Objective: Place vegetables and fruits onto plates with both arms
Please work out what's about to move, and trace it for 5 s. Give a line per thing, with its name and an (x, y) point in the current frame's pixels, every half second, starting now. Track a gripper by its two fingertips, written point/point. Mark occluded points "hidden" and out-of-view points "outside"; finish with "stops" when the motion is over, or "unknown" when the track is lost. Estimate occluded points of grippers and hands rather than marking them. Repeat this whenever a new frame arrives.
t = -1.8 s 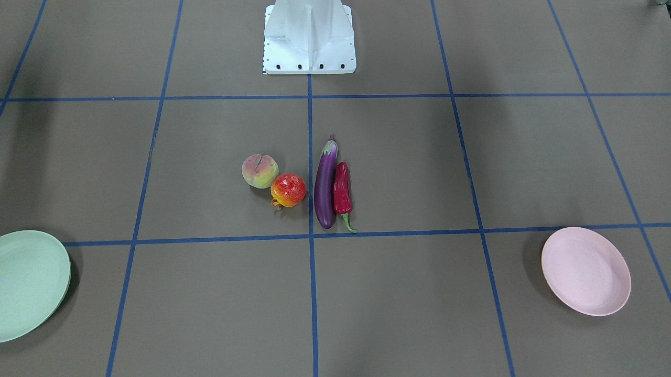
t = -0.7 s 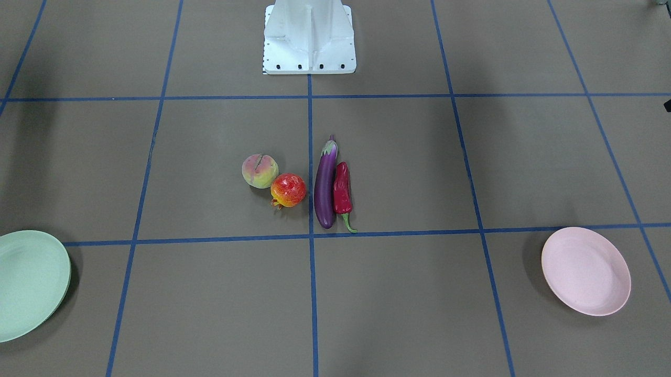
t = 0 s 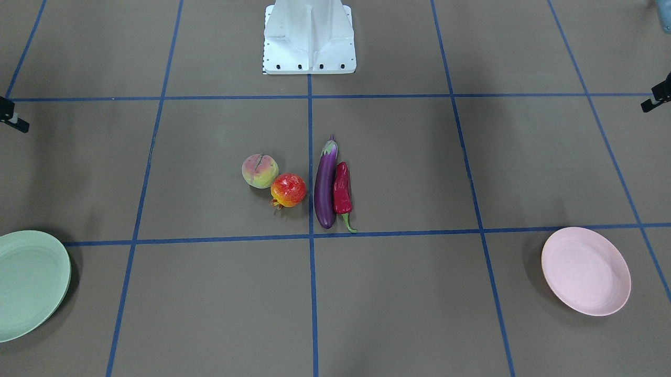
peach: (260, 171) (260, 171) (260, 171) (260, 171) (260, 171) (259, 171) (258, 173) (256, 175) (205, 195) (145, 216) (80, 238)
robot's left gripper: outside/(642, 109) (661, 117)/(629, 110) (605, 131)/(574, 123) (528, 136)/(498, 133) (495, 140)/(464, 140) (483, 141)/(452, 141) (479, 140)/(448, 141) (437, 141)/(405, 143) (390, 154)/(356, 155) (365, 179)/(332, 179) (357, 186)/(330, 185)
robot's right gripper: (21, 132)/outside (96, 139)/(61, 153) (192, 144)/(157, 154) (254, 142)/(219, 151) (270, 151)/(236, 158) (274, 162)/(240, 168) (277, 169)/(243, 174) (272, 175)/(240, 178) (233, 191)/(200, 191) (131, 229)/(96, 227) (45, 259)/(7, 256)

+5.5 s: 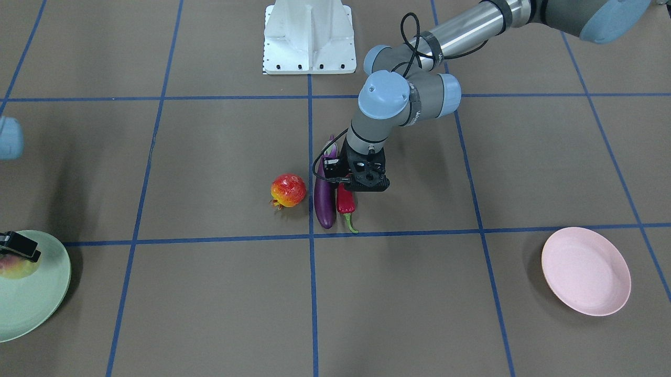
peach: (15, 260) (4, 258) (0, 259) (0, 261) (0, 264) (1, 271) stops
red chili pepper: (346, 194) (344, 195) (371, 205) (450, 224) (529, 242) (590, 260) (593, 269) (586, 274) stops
robot's left gripper: (353, 188)/(333, 187) (345, 190)/(335, 190) (354, 197)/(343, 197) (437, 210)/(427, 212) (556, 243)/(548, 249) (598, 255)/(589, 263) (604, 258)/(582, 276) (604, 256)/(575, 279) (598, 254)/(569, 276) stops
robot's right gripper: (32, 261)/outside (21, 261)/outside (11, 258)/outside (18, 252)/outside (102, 227)/(63, 228) (186, 200)/(150, 199) (262, 179)/(229, 174) (283, 181)/(257, 168) (291, 188)/(267, 172) (291, 192)/(268, 176) (295, 196)/(272, 180)

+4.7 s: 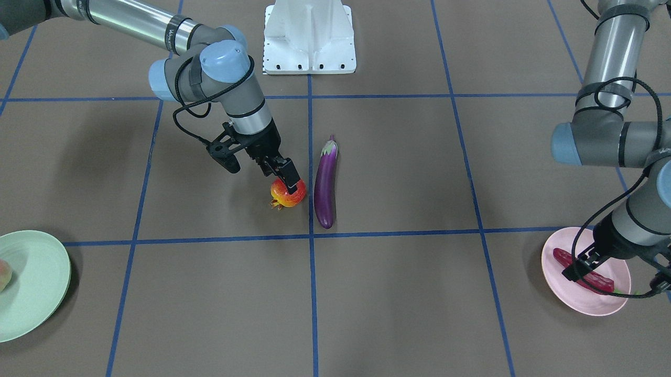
red pomegranate: (288, 191) (289, 190) (289, 190) (276, 197) (235, 221) (141, 247) (85, 260) (50, 267) (15, 274) (17, 286) (19, 298)
robot's left gripper: (596, 253)/(568, 276) (593, 252)/(566, 275) (545, 237)/(519, 259) (442, 192)/(413, 208) (384, 180)/(354, 188) (350, 175)/(315, 180) (336, 180)/(300, 181) (329, 187)/(293, 186) (334, 190)/(300, 187) (337, 189)/(304, 185) (334, 188)/(307, 185)
robot's right gripper: (292, 193)/(269, 177) (296, 197)/(273, 181) (296, 197)/(275, 182) (295, 200)/(276, 187) (245, 230)/(224, 214) (155, 256)/(130, 241) (62, 281)/(30, 270) (24, 287)/outside (20, 286)/outside (17, 281)/outside (20, 285)/outside

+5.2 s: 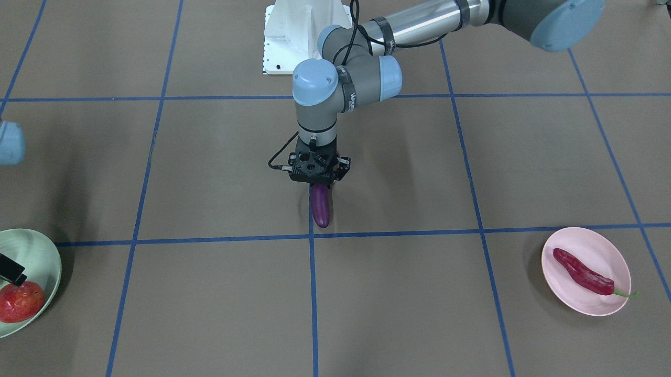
purple eggplant: (321, 183) (373, 189) (438, 203) (509, 221) (580, 239) (581, 242) stops
robot's left gripper: (329, 188)/(310, 186) (357, 189)/(341, 188) (461, 201)/(446, 205) (553, 223)/(543, 232) (580, 237)/(572, 248) (595, 236)/(583, 258) (608, 236)/(593, 267) (613, 212)/(589, 233) (663, 177)/(625, 182) outside/(666, 140) outside
robot's right gripper: (17, 286)/outside (15, 281)/outside (18, 264)/outside (18, 256)/outside (20, 249)/outside (25, 245)/outside (26, 244)/outside (3, 239)/outside outside outside outside

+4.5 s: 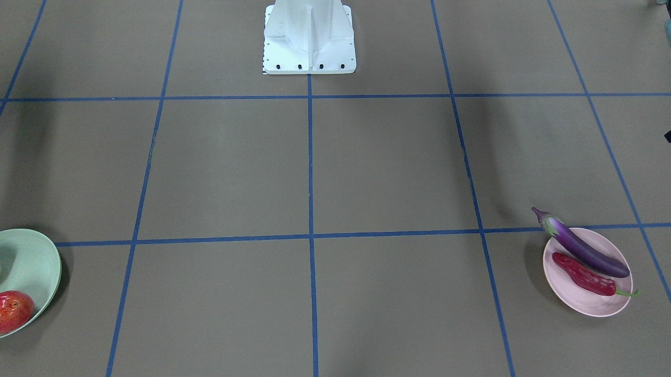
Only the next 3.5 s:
robot's left gripper: outside/(666, 140) outside outside outside/(668, 110) outside/(666, 109) outside/(666, 108) outside/(663, 105) outside/(662, 104)

